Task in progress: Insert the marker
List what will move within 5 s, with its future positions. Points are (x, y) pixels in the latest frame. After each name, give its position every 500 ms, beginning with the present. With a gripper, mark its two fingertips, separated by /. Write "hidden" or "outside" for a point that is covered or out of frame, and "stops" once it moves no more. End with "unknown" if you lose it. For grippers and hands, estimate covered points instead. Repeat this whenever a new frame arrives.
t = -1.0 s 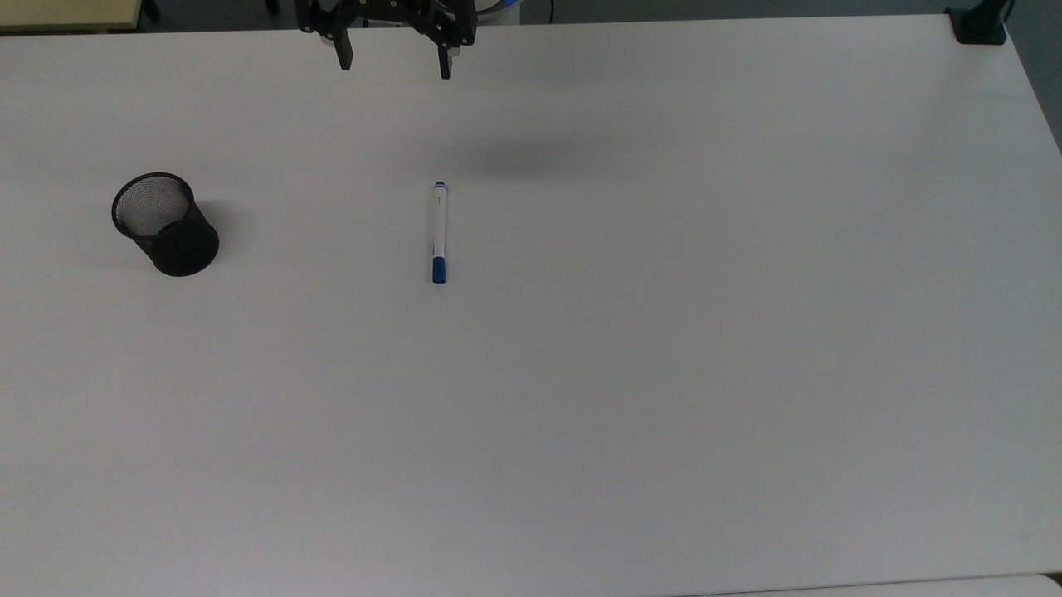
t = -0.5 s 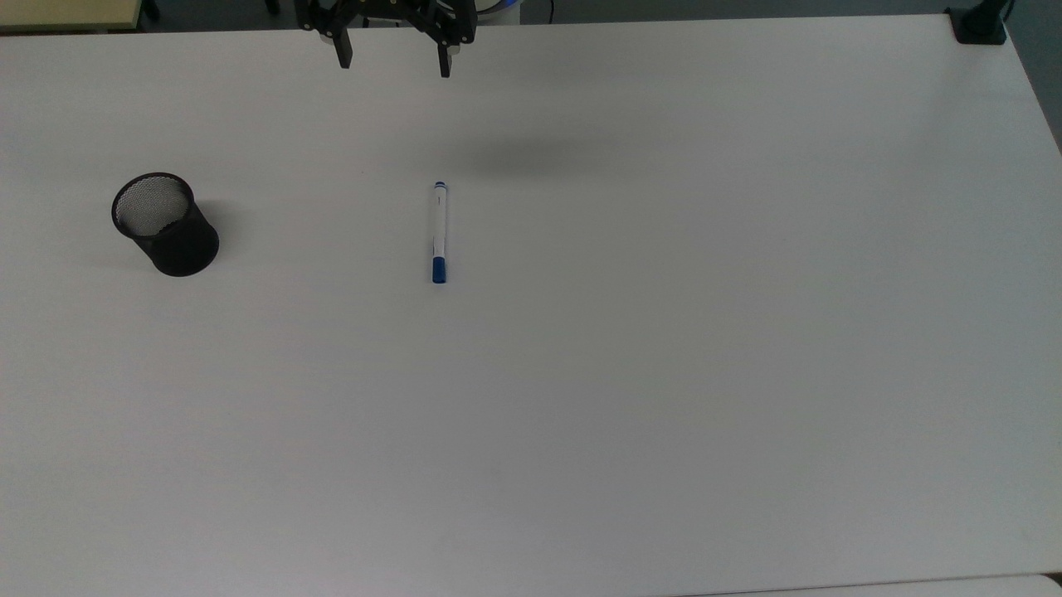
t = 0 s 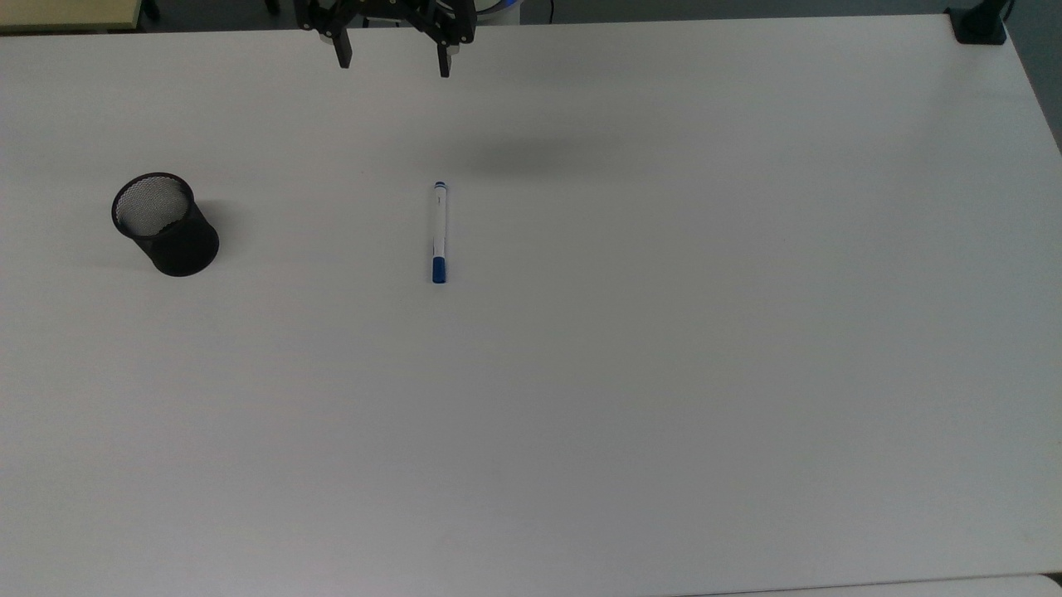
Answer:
white marker with blue cap: (440, 232) (440, 232) (440, 232) (440, 232) (440, 232) (440, 232) (439, 232) (410, 223) (271, 163) (197, 159) (139, 172)
gripper: (350, 63)/(441, 71) (347, 69)/(439, 69) (359, 94)/(447, 83) (372, 180)/(452, 173) (390, 242)/(459, 240) (409, 258)/(460, 257) (424, 276)/(448, 276) (407, 272)/(420, 273) (262, 203)/(277, 205) (159, 189)/(174, 192) (100, 190)/(116, 195)

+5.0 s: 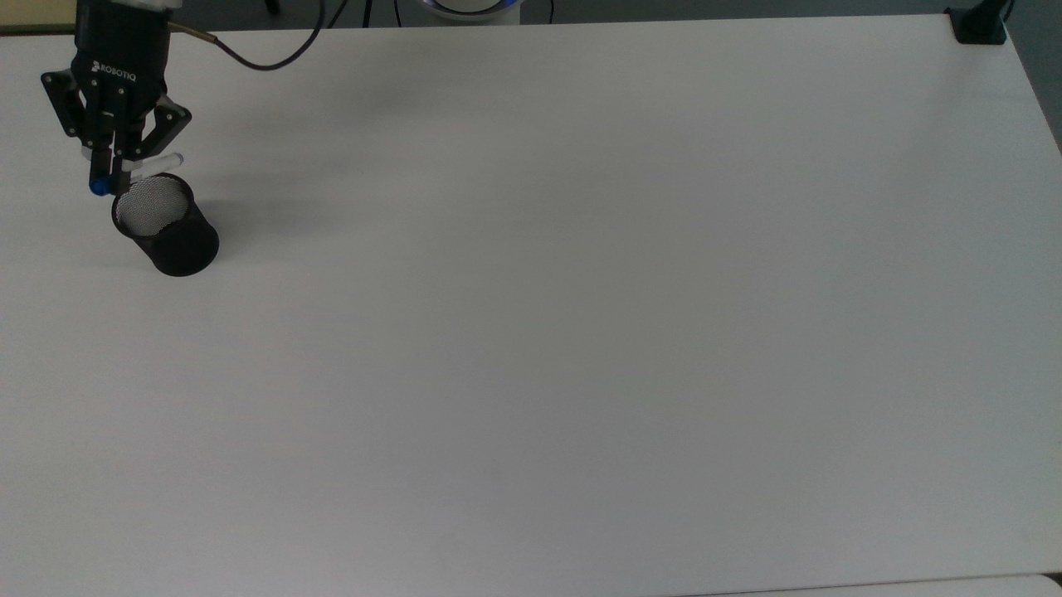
white marker with blue cap: (139, 171) (122, 205) (116, 214) (130, 225) (164, 224) stops
gripper: (101, 189)/(117, 194) (81, 220)/(95, 226) (75, 230)/(89, 236) (81, 243)/(95, 249) (51, 219)/(110, 246) (41, 171)/(121, 202) (162, 102)/(249, 112) (281, 40)/(368, 47) (342, 65)/(432, 80) (322, 80)/(414, 92) (323, 74)/(416, 84)

